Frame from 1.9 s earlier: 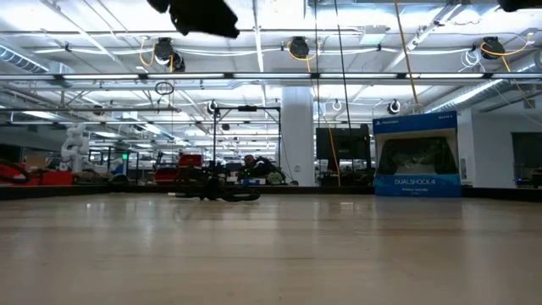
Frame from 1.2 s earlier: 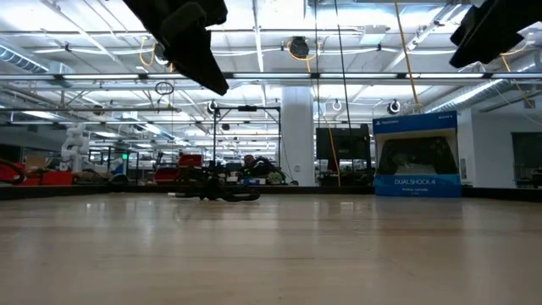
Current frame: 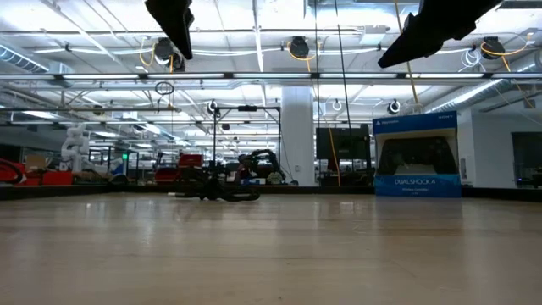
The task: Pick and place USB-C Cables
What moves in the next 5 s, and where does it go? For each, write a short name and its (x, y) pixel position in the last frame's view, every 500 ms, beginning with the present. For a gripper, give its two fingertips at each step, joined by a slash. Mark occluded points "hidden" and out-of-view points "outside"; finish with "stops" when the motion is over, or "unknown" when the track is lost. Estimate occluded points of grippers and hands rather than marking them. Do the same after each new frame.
bundled black USB-C cable: (217, 187) (217, 187) (217, 187) (216, 187) (215, 188) (218, 188) (223, 185) (244, 165) (290, 98) (303, 72) (310, 65)
robot's left gripper: (189, 59)/(186, 56) (204, 91)/(200, 90) (211, 142)/(205, 144) (204, 173)/(199, 176) (202, 186)/(197, 188) (204, 186)/(200, 188) (199, 184)/(198, 184) (224, 161)/(224, 161) (265, 95)/(265, 96) (277, 72)/(277, 72) (283, 66)/(283, 67)
robot's right gripper: (389, 52)/(386, 58) (390, 54)/(386, 59) (405, 54)/(398, 61) (402, 54)/(396, 61) (402, 54)/(396, 61) (402, 54)/(396, 61) (402, 54)/(396, 61) (395, 44)/(390, 52) (380, 40)/(379, 49) (364, 36)/(362, 43) (367, 29)/(366, 34)

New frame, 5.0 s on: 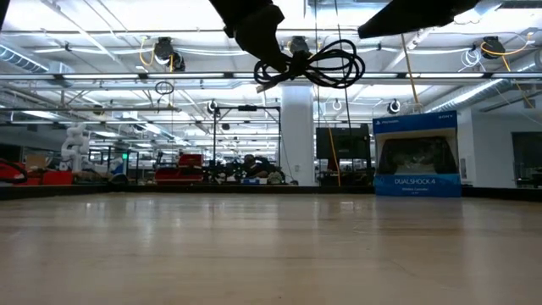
bundled black USB-C cable: (310, 65) (318, 56) (318, 55) (318, 55) (333, 81) (342, 53) (349, 30) hidden hidden hidden hidden
robot's left gripper: (283, 66)/(283, 67) (290, 59)/(290, 59) (290, 58)/(290, 58) (290, 57)/(291, 59) (292, 50)/(296, 54) (292, 34)/(296, 37) (241, 12)/(244, 9) outside outside outside outside
robot's right gripper: (367, 29)/(366, 34) (361, 32)/(365, 34) (353, 47)/(356, 49) (352, 48)/(354, 50) (353, 49)/(353, 49) (355, 43)/(355, 43) outside outside outside outside outside

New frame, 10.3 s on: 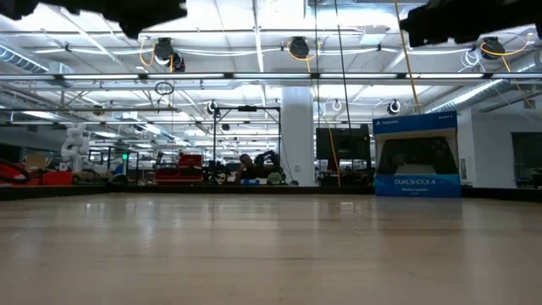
robot's left gripper: (187, 8)/outside (192, 36)/(191, 30) (191, 49)/(191, 48) (191, 48)/(191, 48) (191, 48)/(190, 48) (189, 44)/(189, 44) (185, 34)/(185, 34) (185, 30)/(184, 29) (185, 30)/(184, 28) stops
robot's right gripper: (410, 11)/(410, 11) (419, 46)/(419, 46) (416, 68)/(416, 68) (410, 84)/(410, 84) (427, 87)/(427, 87) (441, 69)/(441, 69) (440, 61)/(440, 61) (437, 74)/(437, 74) (434, 75)/(434, 75) (431, 79)/(431, 79) (430, 79)/(430, 79)

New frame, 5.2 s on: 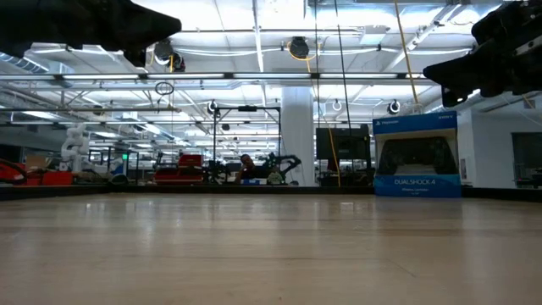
robot's left gripper: (180, 24)/(180, 23) (151, 42)/(151, 42) (139, 34)/(138, 34) (133, 42)/(133, 42) (134, 64)/(134, 64) (135, 71)/(135, 70) (135, 82)/(135, 82) stops

